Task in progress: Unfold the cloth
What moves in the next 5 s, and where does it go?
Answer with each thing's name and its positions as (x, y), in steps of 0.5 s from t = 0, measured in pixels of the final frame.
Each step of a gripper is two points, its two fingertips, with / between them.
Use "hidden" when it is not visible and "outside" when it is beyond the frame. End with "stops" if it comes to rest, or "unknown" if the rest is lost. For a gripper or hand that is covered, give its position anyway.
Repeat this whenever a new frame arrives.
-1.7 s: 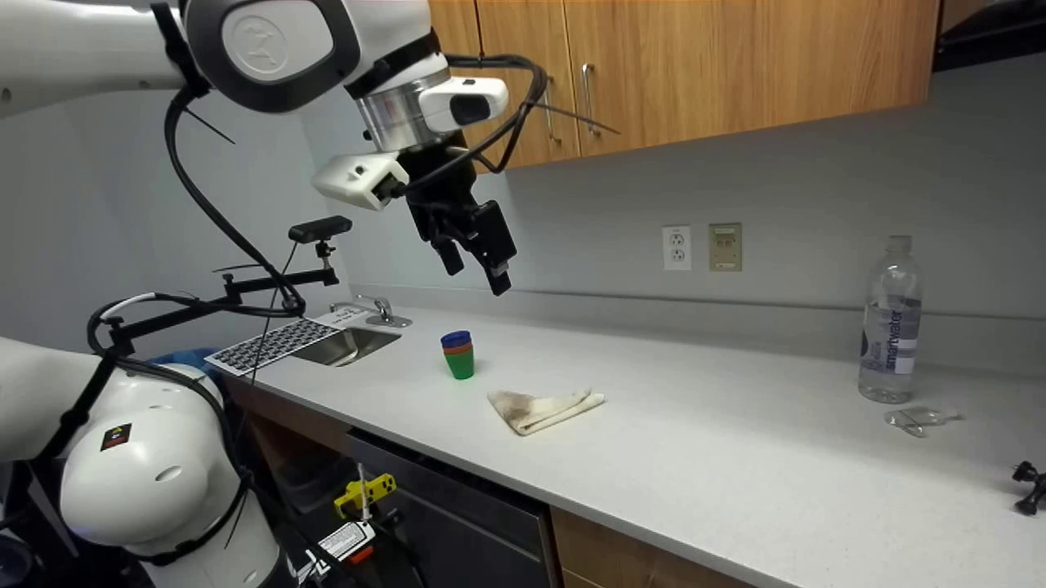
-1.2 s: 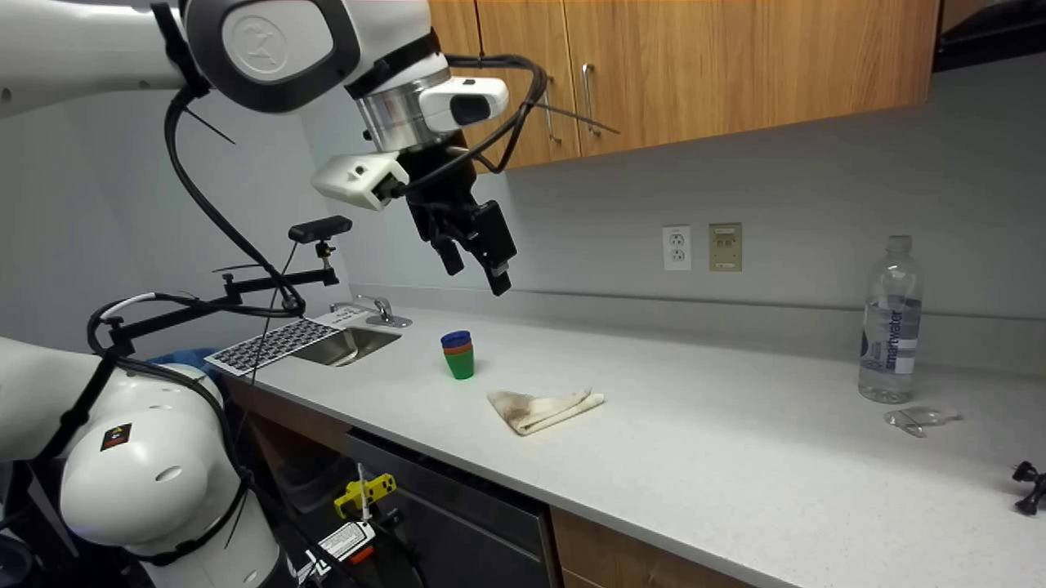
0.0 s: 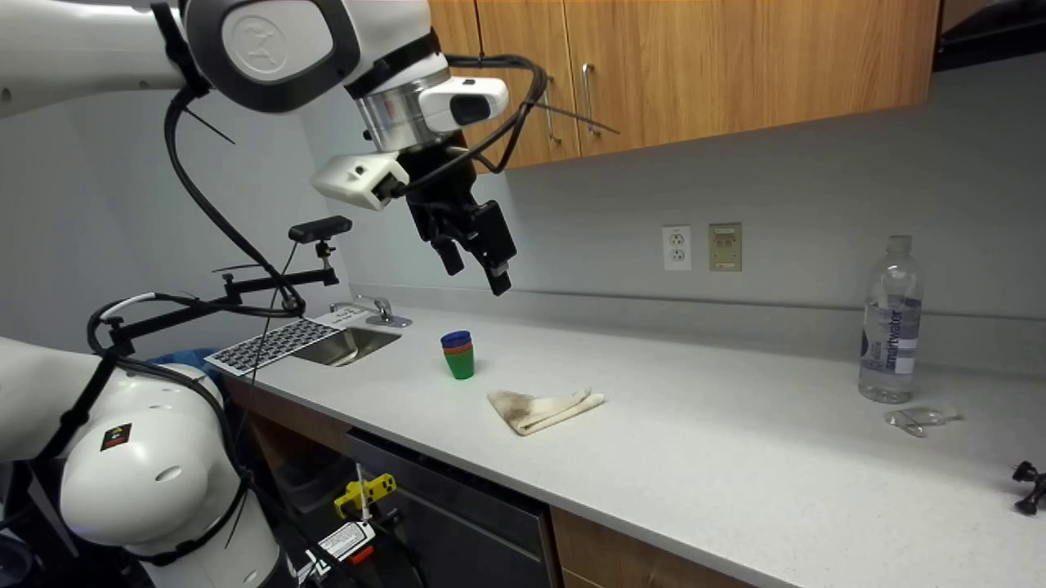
gripper: (503, 290)/(461, 273) (503, 291)/(461, 274) (514, 275)/(472, 263) (532, 264)/(493, 258) (531, 269)/(491, 263) (526, 299)/(487, 293) (518, 316)/(480, 311) (519, 314)/(481, 309) (525, 318)/(486, 312) (551, 317)/(514, 312) (555, 316)/(517, 311)

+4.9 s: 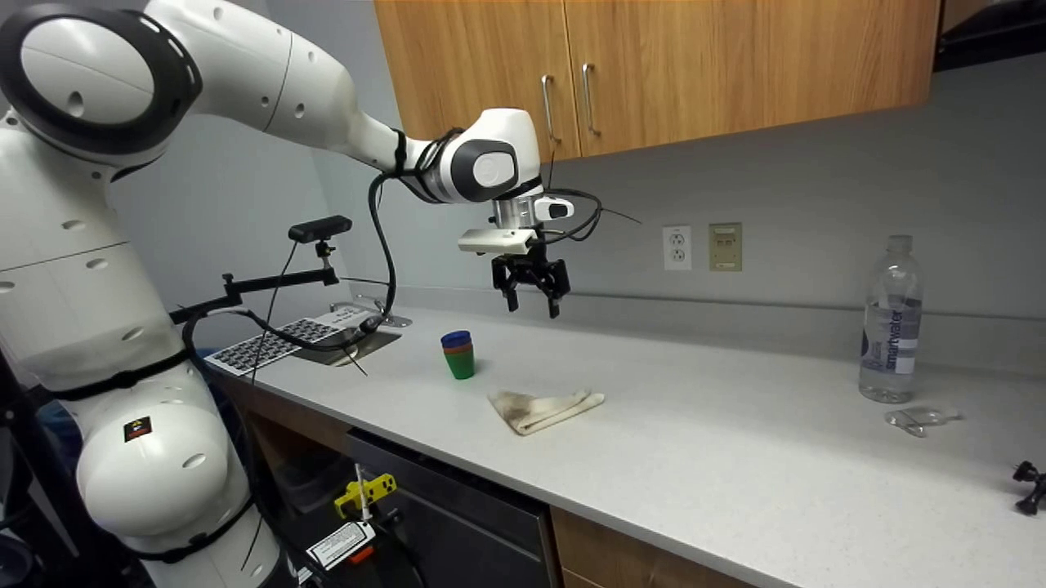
gripper: (555, 316)/(517, 311) (554, 317)/(516, 312) (549, 328)/(513, 323) (561, 347)/(525, 342) (561, 353)/(525, 348) (565, 376)/(531, 368) (578, 389)/(546, 377) (586, 395)/(556, 380) (582, 398)/(553, 381) (579, 402)/(556, 388) (573, 396)/(566, 392)

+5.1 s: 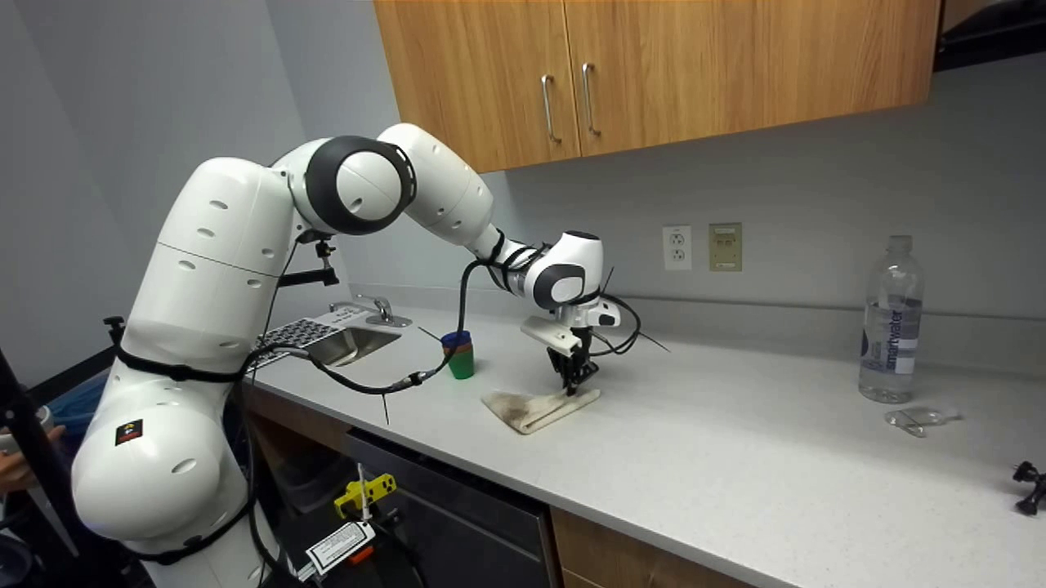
beige cloth: (534, 408) (534, 409) (534, 410) (533, 412) (526, 419) (517, 426) (510, 432) stops
gripper: (571, 395)/(567, 393) (567, 391)/(566, 391) (552, 391)/(551, 390) (528, 405)/(527, 405) (494, 432)/(494, 431) (478, 445)/(477, 444) (467, 454)/(456, 447) (475, 442)/(446, 426) (498, 415)/(465, 402) (508, 397)/(475, 389) (516, 402)/(502, 399)

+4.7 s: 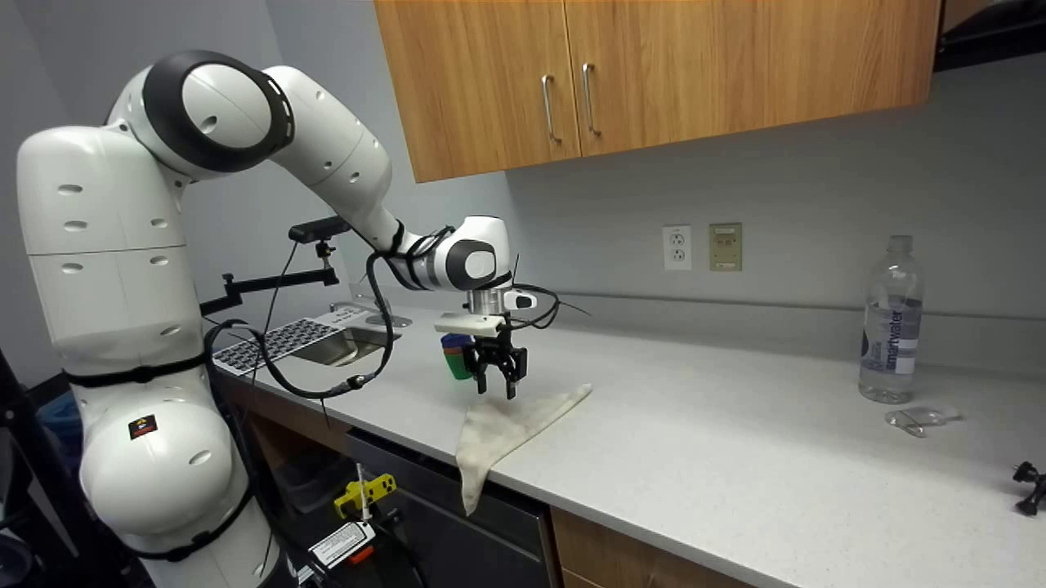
beige cloth: (507, 434) (510, 431) (514, 428) (520, 424) (530, 416) (539, 408) stops
gripper: (511, 397)/(484, 392) (519, 406)/(512, 405) (530, 417)/(529, 417) (544, 409)/(543, 409) (564, 394)/(564, 394) (562, 393)/(562, 393) (549, 381)/(549, 381) (523, 388)/(523, 388) (523, 387)/(512, 386) (529, 374)/(501, 374) (530, 378)/(499, 377)

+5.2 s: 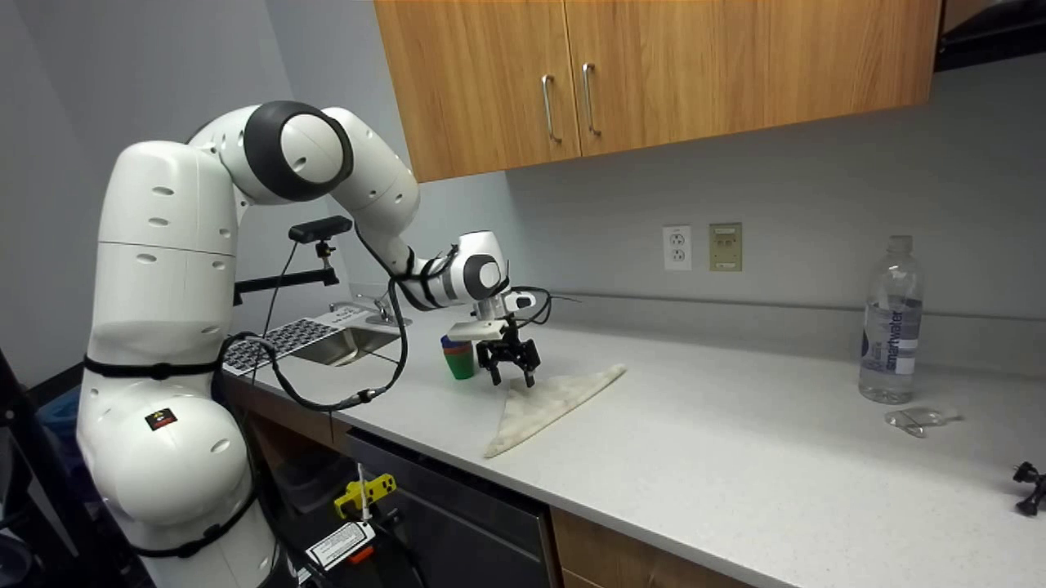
beige cloth: (543, 405) (543, 405) (543, 405) (543, 405) (543, 405) (543, 405) (544, 405) (548, 406) (558, 409) (559, 416) (565, 425)
gripper: (530, 384)/(499, 383) (527, 394)/(496, 394) (534, 398)/(504, 402) (539, 397)/(510, 403) (539, 394)/(513, 401) (535, 397)/(525, 400) (537, 398)/(536, 398) (567, 406)/(566, 406) (583, 419)/(583, 419) (566, 430)/(563, 429) (581, 441)/(567, 434)

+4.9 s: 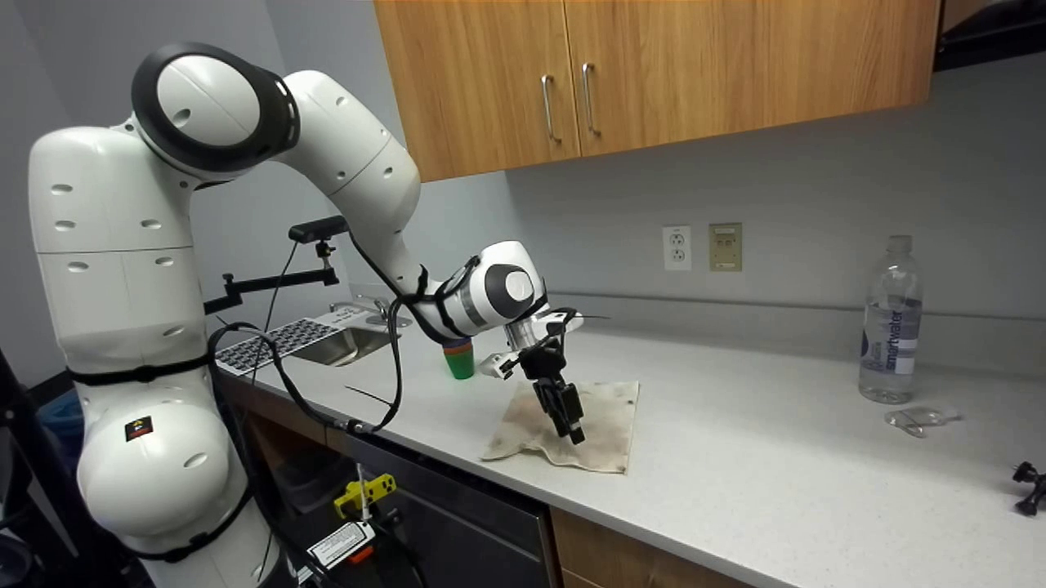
gripper: (579, 440)/(566, 434) (584, 438)/(562, 428) (546, 427)/(517, 417) (531, 430)/(517, 425) (514, 437)/(514, 437) (508, 448)/(508, 448) (488, 437)/(488, 437) (484, 434)/(484, 434) (488, 440)/(488, 440) (486, 443)/(486, 443) (480, 445)/(479, 445)

